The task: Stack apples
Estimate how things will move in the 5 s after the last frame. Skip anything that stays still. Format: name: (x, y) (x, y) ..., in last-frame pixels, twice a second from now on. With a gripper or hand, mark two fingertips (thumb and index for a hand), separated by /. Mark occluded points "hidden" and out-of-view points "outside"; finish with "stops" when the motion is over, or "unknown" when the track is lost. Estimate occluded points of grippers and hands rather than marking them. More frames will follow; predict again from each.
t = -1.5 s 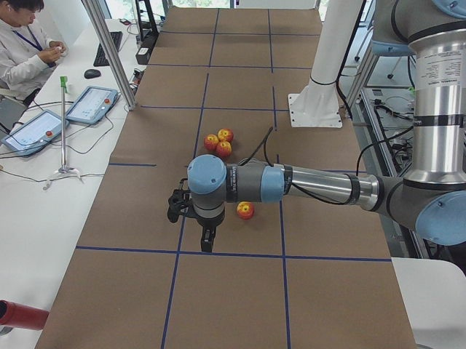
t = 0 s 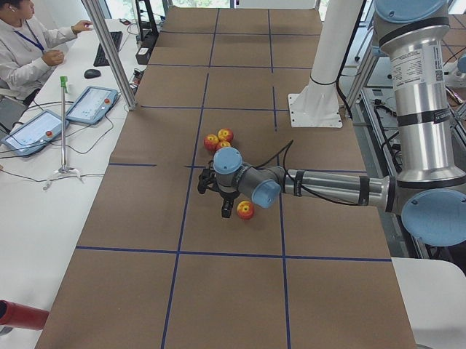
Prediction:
red-yellow apple: (245, 210) (245, 210) (245, 210) (245, 210) (245, 210) (239, 190) (232, 168) (226, 149) (224, 141) (223, 134) (222, 132)
black robot gripper: (226, 217)/(228, 207) (232, 219)/(233, 207) (238, 220)/(239, 208) (244, 222)/(244, 208) (242, 223)/(243, 209) (236, 202)/(238, 188) (231, 178)/(231, 166) (225, 157)/(226, 146) (224, 150)/(224, 139) (222, 142)/(223, 131) (222, 141)/(222, 130)
human hand on the left: (60, 51)/(64, 55) (59, 55)/(64, 58) (59, 59)/(64, 62) (59, 63)/(63, 65) (59, 63)/(63, 65) (59, 63)/(63, 65) (59, 63)/(63, 65) (59, 62)/(63, 65) (58, 62)/(62, 65) (57, 61)/(61, 64) (60, 53)/(64, 56)
human hand on the right: (89, 28)/(93, 24) (71, 22)/(74, 16) (53, 15)/(54, 9) (35, 9)/(34, 1) (36, 9)/(34, 2) (35, 9)/(33, 2) (35, 9)/(33, 2) (37, 12)/(34, 6) (47, 32)/(47, 30) (57, 52)/(60, 53) outside

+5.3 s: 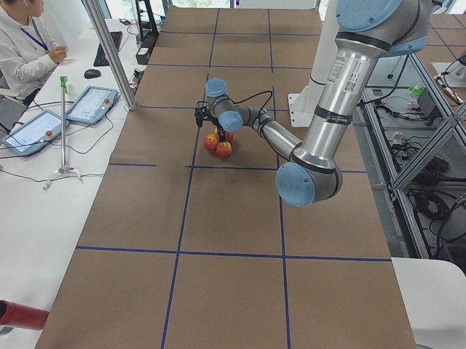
black robot gripper: (222, 141)/(222, 130) (221, 142)/(222, 131) (222, 139)/(222, 128) (221, 145)/(222, 134) (215, 175)/(218, 164) (209, 206)/(214, 195) (208, 252)/(214, 241) (202, 252)/(207, 243) (196, 251)/(201, 246) (194, 254)/(200, 248) (193, 254)/(198, 248)

